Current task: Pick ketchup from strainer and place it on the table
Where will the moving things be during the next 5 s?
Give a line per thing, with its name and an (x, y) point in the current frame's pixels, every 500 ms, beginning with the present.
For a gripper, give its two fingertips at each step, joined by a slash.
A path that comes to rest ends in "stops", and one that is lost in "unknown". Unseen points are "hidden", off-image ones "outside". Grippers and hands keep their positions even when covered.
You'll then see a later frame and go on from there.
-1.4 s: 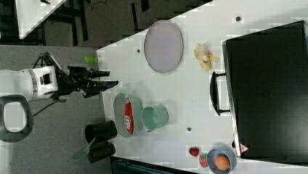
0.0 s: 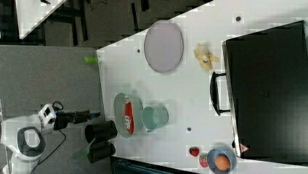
red ketchup bottle: (128, 116) (128, 116) (128, 116) (128, 116) (128, 116) (111, 112) (94, 107) (91, 95) (115, 73) (143, 68) (164, 79)
black robot gripper: (100, 114)/(95, 116) (105, 117)/(101, 119) (119, 121)/(115, 121) (133, 123)/(129, 123) (133, 122)/(130, 122) (117, 119)/(113, 119) (100, 115)/(96, 116) (96, 105)/(92, 105) (119, 86)/(115, 86) (148, 82)/(143, 82) (170, 92)/(165, 91)

